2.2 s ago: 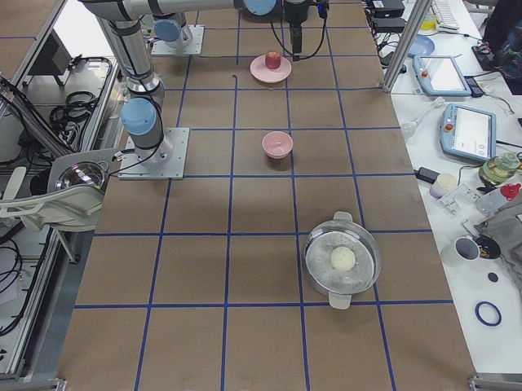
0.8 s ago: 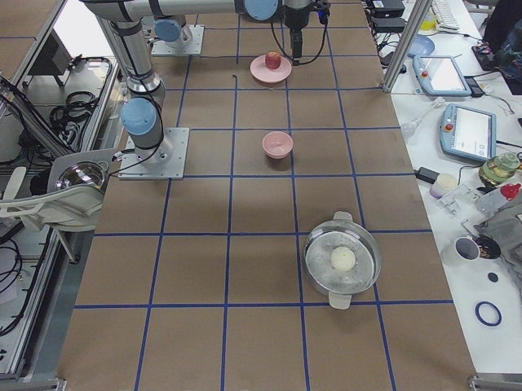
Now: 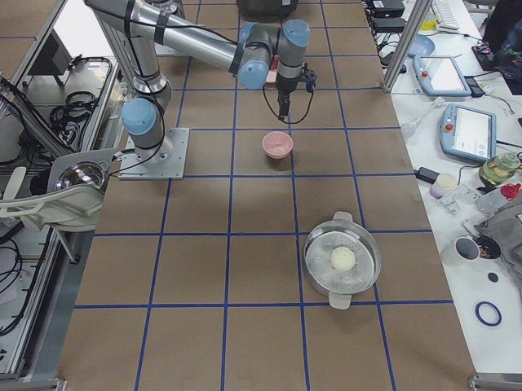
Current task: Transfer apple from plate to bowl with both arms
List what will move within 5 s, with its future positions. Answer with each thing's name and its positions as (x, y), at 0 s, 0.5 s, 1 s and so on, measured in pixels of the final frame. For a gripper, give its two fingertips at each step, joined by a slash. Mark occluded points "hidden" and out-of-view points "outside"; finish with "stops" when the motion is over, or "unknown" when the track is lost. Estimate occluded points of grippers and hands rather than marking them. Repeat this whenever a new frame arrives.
red apple: (272, 60) (272, 60) (272, 60) hidden hidden hidden hidden hidden (280, 54) (279, 63) (277, 74)
small pink bowl: (277, 145) (277, 145) (277, 145) (277, 135) (277, 122) (276, 110) (274, 105) stops
right gripper: (282, 121)/(282, 115) (280, 130)/(280, 124) (277, 140)/(277, 133) (276, 131)/(276, 125) (276, 117)/(276, 113) (276, 103)/(276, 100) (273, 99)/(273, 96) (282, 93)/(282, 89) (296, 80)/(296, 75) (297, 65)/(297, 61) (297, 59)/(297, 55)
left gripper: outside outside outside outside outside (271, 54)/(281, 60) (269, 57)/(278, 64) (270, 54)/(280, 60) (275, 51)/(284, 58) (274, 59)/(285, 66) (273, 70)/(284, 77)

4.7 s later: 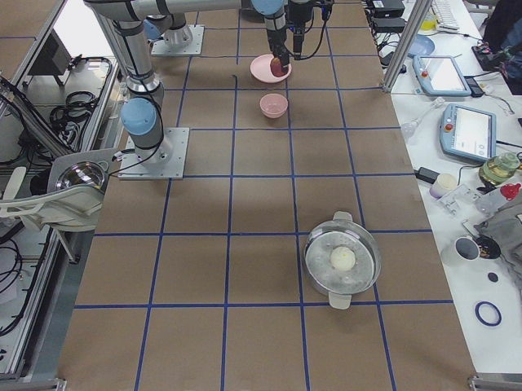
red apple: (278, 67) (276, 80) (274, 92) (273, 98) (273, 102) stops
left gripper: (274, 63)/(285, 69) (272, 76)/(283, 82) (270, 88)/(281, 96) (270, 92)/(281, 100) (269, 93)/(281, 101) (274, 83)/(285, 92) (281, 65)/(292, 73) outside outside outside outside

